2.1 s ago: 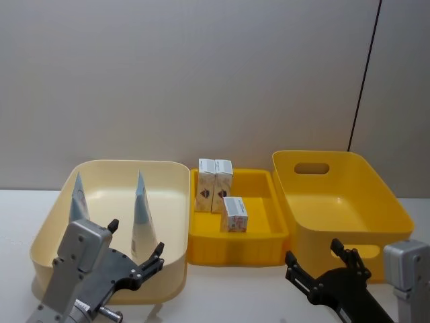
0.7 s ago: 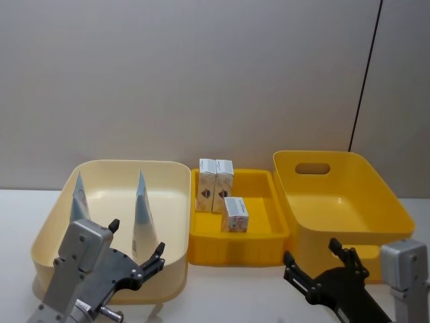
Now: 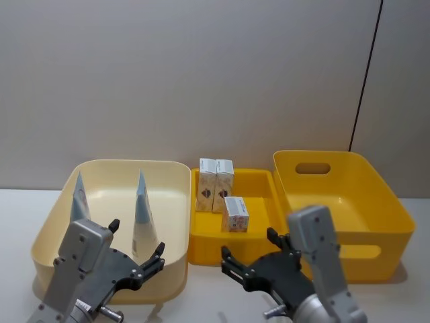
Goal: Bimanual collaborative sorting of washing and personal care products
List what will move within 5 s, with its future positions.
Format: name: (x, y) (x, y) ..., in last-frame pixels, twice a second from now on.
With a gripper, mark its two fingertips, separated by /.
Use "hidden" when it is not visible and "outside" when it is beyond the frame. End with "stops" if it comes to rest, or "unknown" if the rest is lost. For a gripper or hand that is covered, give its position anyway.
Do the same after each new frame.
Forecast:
small carton with pink-orange pattern: (234, 223) (234, 223) (234, 223) (234, 223) (234, 223) (234, 223) (234, 223) (233, 223) (229, 222) (229, 215) (239, 186)
robot's right gripper: (225, 250)/(269, 231) (226, 224)/(271, 211) (245, 198)/(290, 192) (235, 196)/(278, 193) (225, 203)/(266, 200) (215, 211)/(256, 207) (213, 211)/(253, 207) (211, 211)/(247, 208) (218, 210)/(237, 208) (220, 205)/(236, 203) (226, 174)/(243, 173)

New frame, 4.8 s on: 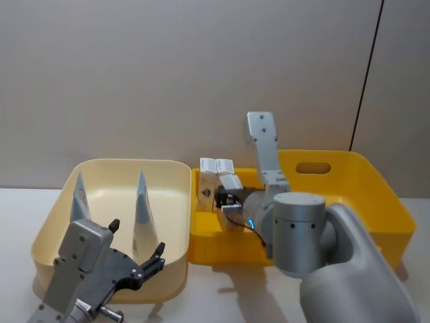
small carton with pink-orange pattern: (231, 203) (251, 161) (298, 135) (324, 136) (315, 208) (341, 241) stops
robot's left gripper: (117, 220)/(160, 243) (117, 220)/(160, 243) (117, 220)/(160, 243) (117, 220)/(160, 243) (117, 220)/(160, 243) (117, 220)/(160, 243) (117, 219)/(160, 241) (122, 212)/(165, 233) (118, 215)/(161, 231) (110, 214)/(154, 228) (116, 209)/(159, 222)
robot's right gripper: (222, 190)/(238, 188) (238, 147)/(255, 145) (297, 102)/(315, 101) (324, 115)/(342, 115) (298, 146)/(324, 145) (282, 157)/(321, 157) (280, 160)/(318, 160) stops

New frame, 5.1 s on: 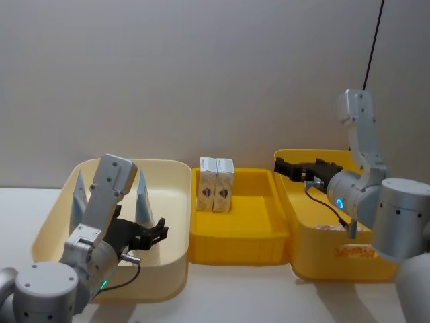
blue and white tube: (144, 223) (144, 223) (144, 223) (144, 223) (142, 221) (142, 221) (142, 212) (141, 167) (144, 105) (149, 87) (154, 90)
robot's left gripper: (118, 207)/(160, 221) (122, 196)/(163, 210) (125, 192)/(161, 206) (134, 195)/(152, 201) (138, 197)/(147, 200) (138, 197)/(147, 200) (137, 193)/(146, 196) (136, 145)/(145, 148) (137, 76)/(146, 79) (141, 63)/(150, 66) (146, 65)/(156, 68)
robot's right gripper: (279, 161)/(317, 161) (279, 161)/(317, 161) (279, 161)/(317, 161) (279, 161)/(317, 161) (279, 161)/(317, 161) (279, 161)/(317, 161) (279, 161)/(317, 161) (278, 161)/(317, 160) (263, 152)/(300, 146) (236, 157)/(271, 143) (220, 163)/(252, 145)

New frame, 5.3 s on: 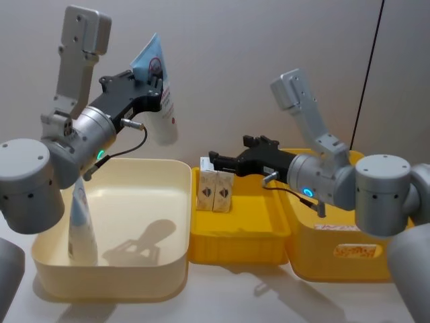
blue and white tube: (157, 92) (160, 95) (163, 98) (168, 103) (175, 109) (178, 115) (179, 121) (177, 124) (178, 125) (180, 123) (211, 116)
robot's left gripper: (148, 67)/(157, 70) (154, 71)/(164, 74) (154, 74)/(164, 77) (159, 78)/(169, 81) (167, 84)/(176, 86) (172, 91)/(181, 94) (174, 96)/(182, 99) (173, 98)/(182, 100) (173, 98)/(182, 101) (167, 95)/(191, 103) (157, 92)/(200, 106)
robot's right gripper: (212, 156)/(244, 139) (190, 165)/(220, 145) (182, 176)/(210, 153) (179, 175)/(207, 152) (174, 169)/(203, 145) (178, 157)/(208, 132) (164, 156)/(192, 128) (157, 153)/(182, 127) (157, 149)/(176, 129) (158, 148)/(174, 130) (192, 133)/(206, 119)

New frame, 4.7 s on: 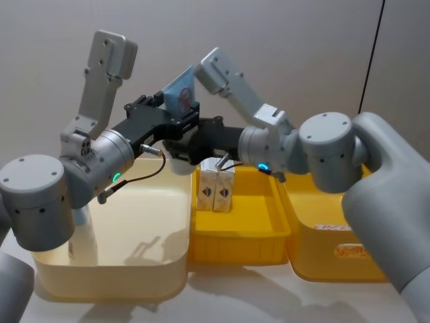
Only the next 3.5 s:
blue and white tube: (181, 122) (231, 111) (277, 104) (314, 116) (326, 151) (337, 186) stops
robot's right gripper: (166, 143)/(181, 127) (212, 127)/(226, 114) (264, 119)/(279, 108) (301, 130)/(317, 123) (317, 156)/(340, 150) (325, 181)/(361, 177) (326, 190)/(363, 187) (326, 194)/(363, 191)

